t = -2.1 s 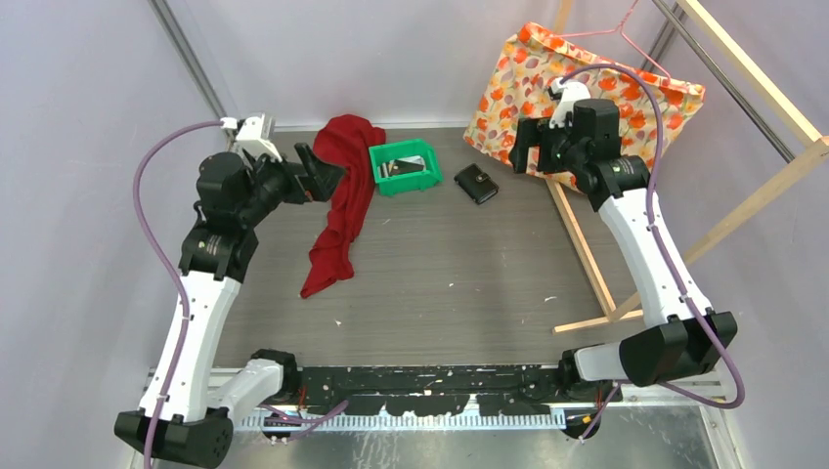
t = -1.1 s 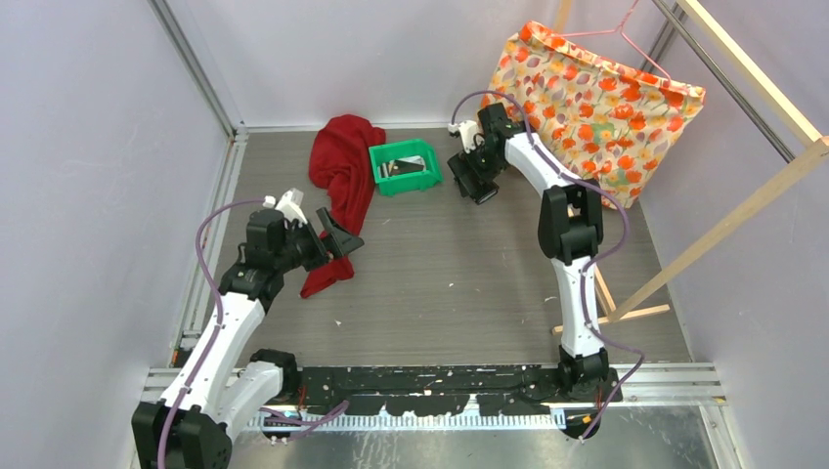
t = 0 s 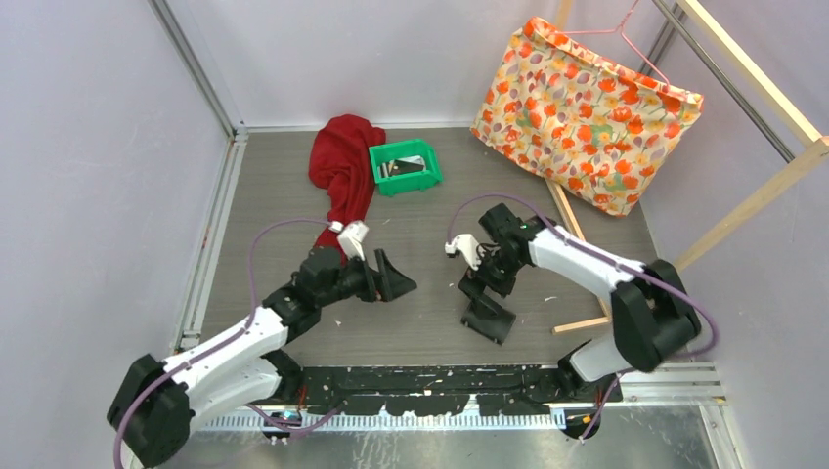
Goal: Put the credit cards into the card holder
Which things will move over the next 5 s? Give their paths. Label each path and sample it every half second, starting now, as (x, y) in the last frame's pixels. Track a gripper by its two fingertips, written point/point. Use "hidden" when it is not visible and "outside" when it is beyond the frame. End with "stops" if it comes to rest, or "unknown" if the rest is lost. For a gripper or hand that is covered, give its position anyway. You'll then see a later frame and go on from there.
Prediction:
robot's left gripper: (394, 282)/(415, 283) (437, 311)/(456, 322) (442, 309)/(459, 317) (443, 312)/(458, 319) (444, 297)/(459, 303) (463, 302)/(463, 302) stops
robot's right gripper: (481, 315)/(493, 289) (496, 329)/(496, 309) (488, 335)/(487, 319) (483, 314)/(483, 311) (478, 309)/(479, 302) (482, 306)/(483, 284) (478, 320)/(476, 304) (476, 307)/(476, 305) (484, 312)/(485, 295) (484, 315)/(486, 299) (478, 312)/(481, 296)

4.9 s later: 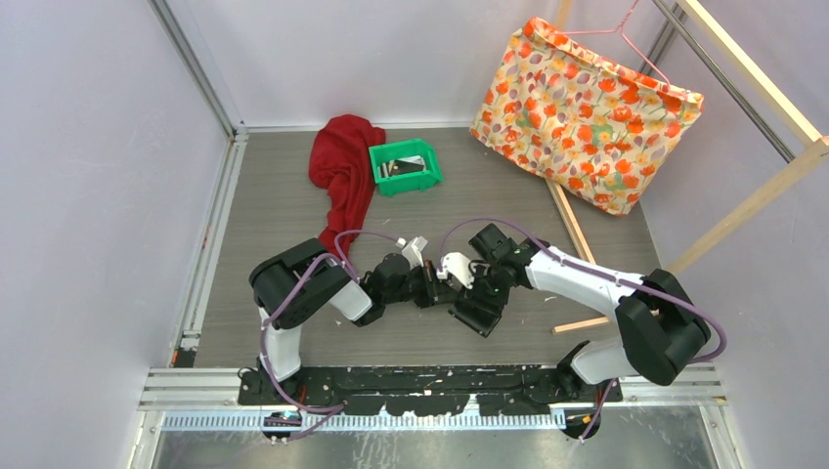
black card holder: (475, 315) (475, 315) (475, 314) (474, 302) (473, 267) (458, 271) (465, 276) (476, 279) stops
robot's left gripper: (461, 297)/(461, 296) (461, 297)/(461, 296) (459, 296)/(460, 295) (457, 293)/(458, 293) (449, 255)/(451, 256) (416, 261)/(427, 266) (409, 255)/(421, 259) (452, 266)/(463, 266) (457, 275)/(473, 275) (453, 280)/(473, 280) (458, 281)/(479, 282)
robot's right gripper: (482, 315)/(485, 299) (473, 307)/(476, 294) (474, 300)/(475, 299) (495, 281)/(495, 281) (504, 236)/(504, 235) (486, 249)/(486, 249) (506, 258)/(507, 258) (519, 277)/(528, 272) (505, 233)/(515, 227) (497, 278)/(498, 278) (498, 278)/(499, 278)

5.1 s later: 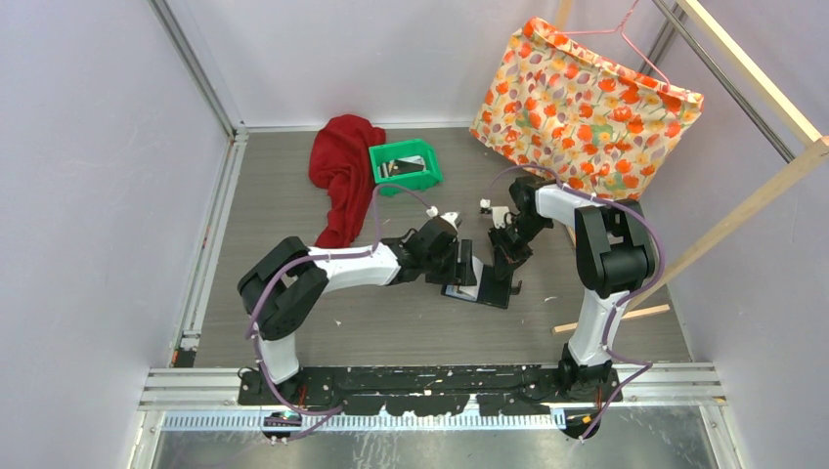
black card holder: (478, 284) (478, 285) (487, 284) (496, 281) (505, 276) (518, 250) (521, 246) (523, 250) (483, 264) (474, 278) (475, 281)
robot's left gripper: (454, 281)/(476, 282) (455, 286)/(475, 288) (466, 287)/(485, 287) (498, 283)/(514, 280) (515, 267)/(530, 264) (504, 248)/(520, 243) (512, 237)/(522, 234) (514, 243)/(514, 243) (466, 252)/(467, 252) (476, 271)/(483, 276) (492, 284)/(503, 290)
robot's right gripper: (497, 278)/(498, 278) (497, 278)/(499, 278) (500, 279)/(502, 278) (503, 274)/(507, 273) (512, 259)/(521, 258) (522, 240)/(537, 238) (534, 241)/(537, 241) (529, 242)/(531, 242) (519, 241)/(523, 242) (511, 251)/(515, 252) (509, 254)/(512, 255)

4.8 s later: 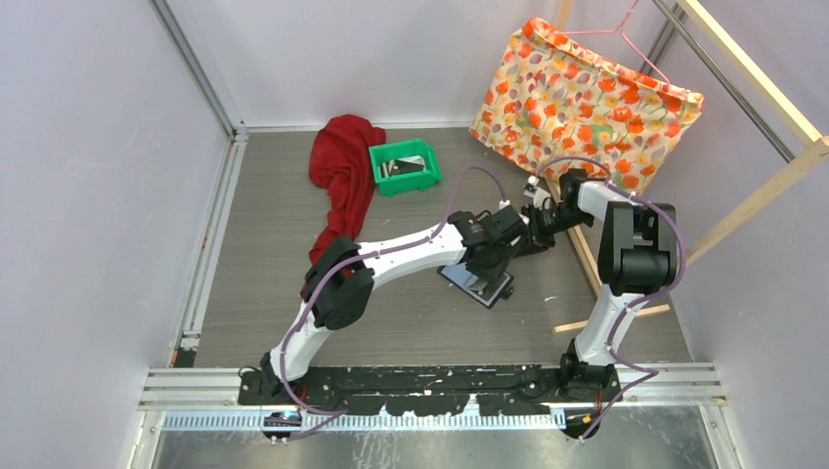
robot's left gripper: (487, 279)/(496, 285) (496, 289)/(507, 294) (464, 264)/(470, 266) (457, 278)/(464, 279) (453, 279)/(462, 280) (382, 236)/(416, 247) (367, 226)/(399, 229) (374, 159)/(399, 154) (416, 178)/(435, 197) (419, 169)/(433, 188) (414, 172)/(423, 184)
robot's right gripper: (509, 254)/(512, 255) (509, 255)/(513, 256) (488, 270)/(489, 270) (497, 275)/(499, 275) (504, 276)/(506, 273) (502, 299)/(502, 296) (507, 252)/(509, 248) (497, 264)/(501, 255) (496, 270)/(499, 263) (496, 273)/(498, 266) (497, 276)/(498, 270)

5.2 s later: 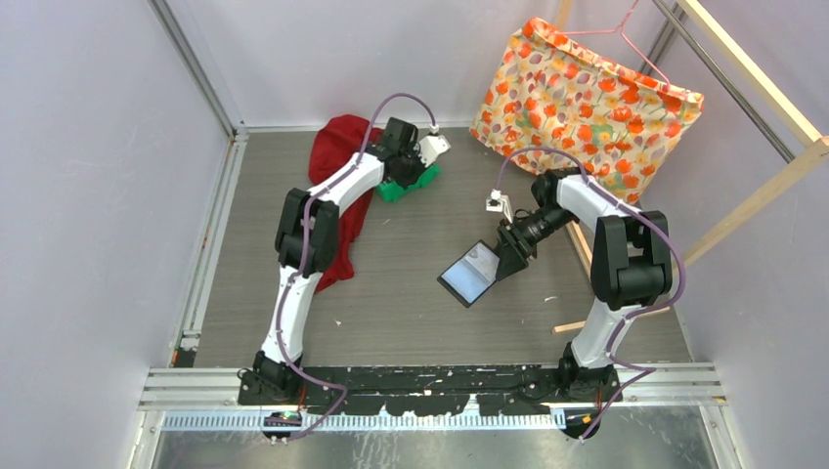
green plastic bin: (404, 171) (386, 262) (381, 291) (379, 293) (377, 294) (380, 295) (386, 296) (399, 300) (406, 302) stops
black credit card: hidden hidden (390, 299) (388, 299) (387, 299) (388, 300) (391, 300) (412, 299) (422, 300) stops
robot's left gripper: (416, 180)/(417, 182) (391, 271)/(391, 274) (371, 299)/(371, 313) (381, 265)/(394, 285) (374, 284)/(397, 288) (365, 292)/(389, 294) (379, 292)/(399, 292) (396, 287)/(410, 284) (412, 287)/(419, 283) (422, 284)/(425, 281) (423, 295)/(428, 292)
robot's right gripper: (497, 277)/(499, 271) (497, 277)/(498, 272) (495, 278)/(496, 273) (494, 278)/(495, 273) (455, 295)/(458, 289) (442, 283)/(447, 278) (442, 285)/(447, 281) stops

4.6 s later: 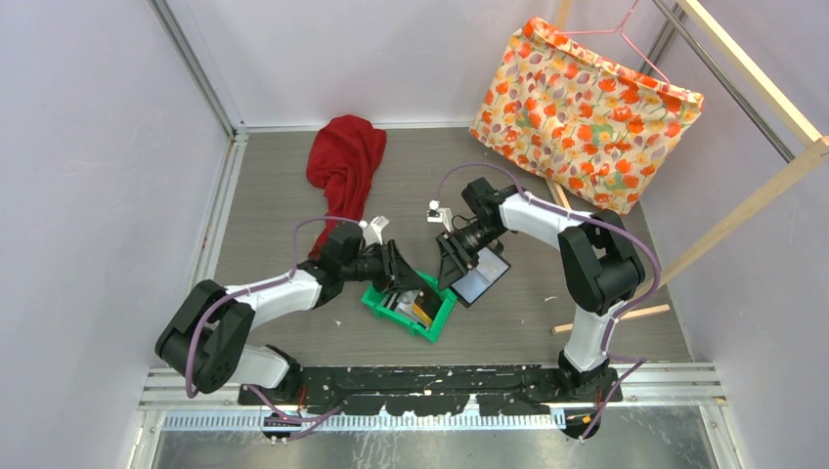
black credit card: (427, 301) (428, 300) (425, 298) (411, 293) (410, 292) (415, 294) (418, 295) (420, 295) (439, 294) (445, 288) (444, 286)
robot's left gripper: (422, 286)/(425, 283) (422, 299)/(428, 296) (415, 298)/(416, 298) (402, 293)/(402, 293) (403, 290)/(403, 291) (406, 291)/(406, 291) (406, 293)/(407, 293) (396, 287)/(409, 300) (407, 275)/(421, 287) (422, 281)/(429, 286) (428, 273)/(431, 275)
robot's right gripper: (439, 288)/(443, 284) (439, 289)/(443, 284) (440, 290)/(444, 285) (436, 277)/(436, 266) (425, 291)/(415, 272) (417, 291)/(409, 278) (411, 285)/(410, 284) (409, 281)/(409, 281) (429, 277)/(429, 277) (437, 272)/(437, 272) (436, 266)/(436, 265)

